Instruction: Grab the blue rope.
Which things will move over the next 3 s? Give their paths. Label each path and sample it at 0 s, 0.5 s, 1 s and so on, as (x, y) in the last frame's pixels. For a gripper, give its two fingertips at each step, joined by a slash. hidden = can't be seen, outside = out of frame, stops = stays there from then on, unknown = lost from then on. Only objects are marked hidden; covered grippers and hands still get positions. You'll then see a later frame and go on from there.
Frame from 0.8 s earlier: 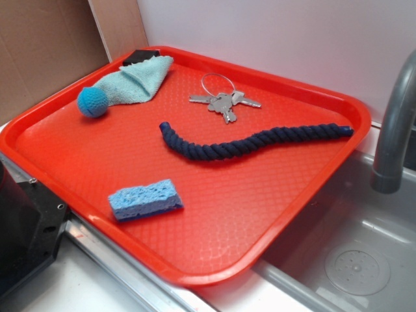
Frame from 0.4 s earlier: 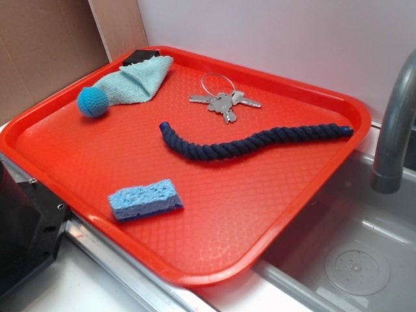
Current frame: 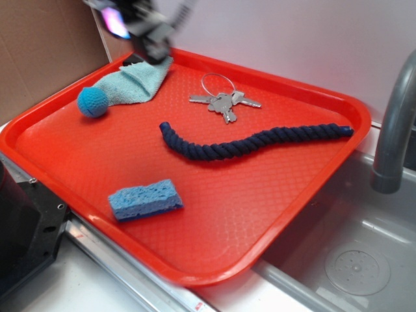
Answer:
dark blue rope: (250, 144) (250, 144) (250, 144) (250, 144) (250, 144) (229, 153) (192, 170)
light blue sponge: (146, 200) (146, 200) (146, 200) (146, 200) (146, 200) (137, 203) (122, 207)
black robot gripper: (120, 37)/(150, 59) (139, 51)/(167, 75) (198, 80)/(224, 112) (238, 110)/(262, 146) (247, 134)/(267, 168) (210, 159)/(225, 186) (156, 191)/(165, 205)

